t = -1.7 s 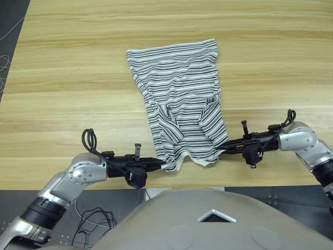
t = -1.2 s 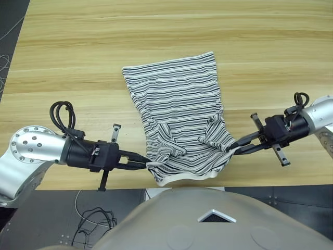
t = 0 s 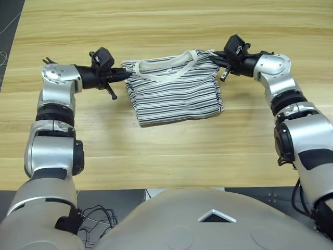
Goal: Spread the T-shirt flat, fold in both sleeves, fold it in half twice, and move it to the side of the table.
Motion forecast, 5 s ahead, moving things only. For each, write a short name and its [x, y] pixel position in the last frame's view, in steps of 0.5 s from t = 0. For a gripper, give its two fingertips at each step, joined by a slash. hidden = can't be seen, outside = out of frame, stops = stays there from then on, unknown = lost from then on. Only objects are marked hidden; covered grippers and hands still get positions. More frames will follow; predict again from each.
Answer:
black and white striped T-shirt: [175, 88] [170, 87] [165, 85] [169, 90] [174, 99] [175, 102] [175, 102] [175, 102] [175, 102] [175, 102] [175, 106]
left gripper: [132, 73]/[131, 75] [138, 87]/[139, 92] [145, 102]/[147, 109] [147, 103]/[148, 112] [140, 96]/[140, 104] [142, 105]/[141, 115] [152, 124]/[152, 138] [162, 143]/[162, 160] [167, 138]/[166, 155] [175, 136]/[172, 151] [176, 146]/[174, 153]
right gripper: [211, 53]/[209, 57] [203, 52]/[201, 60] [196, 51]/[192, 63] [192, 78]/[191, 90] [172, 113]/[172, 126] [174, 120]/[175, 135] [199, 112]/[202, 129] [224, 105]/[229, 123] [210, 107]/[216, 126] [208, 111]/[214, 125] [212, 121]/[215, 126]

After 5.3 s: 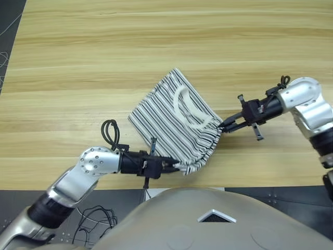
black and white striped T-shirt: [177, 121] [176, 128] [174, 121] [172, 121] [173, 117] [173, 116] [173, 116] [191, 104] [245, 85] [301, 84] [303, 87]
left gripper: [180, 161]/[180, 169] [162, 157]/[162, 165] [142, 134]/[146, 141] [138, 129]/[143, 135] [134, 126]/[138, 135] [121, 116]/[126, 124] [120, 102]/[126, 110] [124, 102]/[130, 111] [123, 82]/[131, 89] [111, 43]/[122, 45] [104, 54]/[115, 51]
right gripper: [219, 126]/[221, 131] [213, 125]/[215, 129] [193, 98]/[196, 103] [183, 95]/[185, 99] [180, 83]/[182, 91] [174, 58]/[174, 67] [162, 95]/[162, 104] [178, 89]/[178, 97] [246, 47]/[249, 52] [301, 11]/[308, 11] [218, 54]/[212, 57]

